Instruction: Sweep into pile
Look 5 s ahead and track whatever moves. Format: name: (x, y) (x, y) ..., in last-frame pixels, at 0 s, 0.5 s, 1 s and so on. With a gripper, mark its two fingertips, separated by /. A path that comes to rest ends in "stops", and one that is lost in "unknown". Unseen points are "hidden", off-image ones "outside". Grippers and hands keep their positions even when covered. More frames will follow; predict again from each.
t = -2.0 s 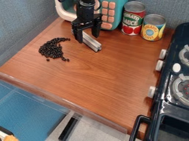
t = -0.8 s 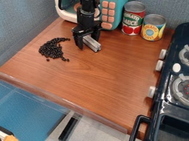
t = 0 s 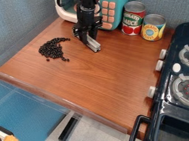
silver aluminum bar: (87, 40) (84, 39) (81, 39) (79, 39) (72, 42) (64, 45) (58, 47) (55, 49) (52, 51) (54, 46) (57, 41)
pile of black beans: (53, 49) (53, 49) (53, 49) (53, 49) (52, 50) (50, 50) (48, 52) (46, 53) (43, 55) stops
black robot gripper: (86, 44)/(93, 41) (84, 43)/(91, 39) (81, 42)/(88, 39) (79, 42)/(86, 38) (71, 46)/(78, 41) (64, 48)/(71, 44) (60, 50)/(65, 45) (57, 53)/(62, 47) (54, 54)/(60, 49) (56, 49)/(61, 43) (59, 45)/(64, 39)

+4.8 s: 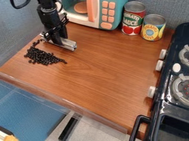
silver aluminum bar: (58, 42) (54, 40) (50, 44) (43, 54) (37, 64) (34, 69) (33, 69) (33, 66) (35, 62) (38, 60) (42, 58)
pile of black beans: (43, 56) (43, 56) (43, 56) (43, 56) (43, 56) (43, 56) (43, 56) (43, 56) (44, 55) (46, 53) (48, 51)
black robot gripper: (60, 45)/(66, 39) (56, 44)/(62, 39) (51, 48)/(57, 42) (43, 57)/(50, 52) (37, 68)/(45, 62) (34, 72)/(42, 67) (32, 72)/(40, 67) (33, 69)/(41, 64) (36, 66)/(43, 60) (39, 63)/(46, 58) (43, 61)/(49, 56)

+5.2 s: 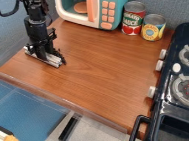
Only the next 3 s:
silver aluminum bar: (43, 57) (44, 55) (45, 53) (56, 55) (74, 60) (88, 65) (90, 70)
black robot gripper: (44, 60)/(51, 55) (46, 58)/(52, 53) (47, 56)/(53, 51) (56, 58)/(64, 54) (71, 61)/(80, 60) (83, 65)/(94, 65) (85, 69)/(96, 71)

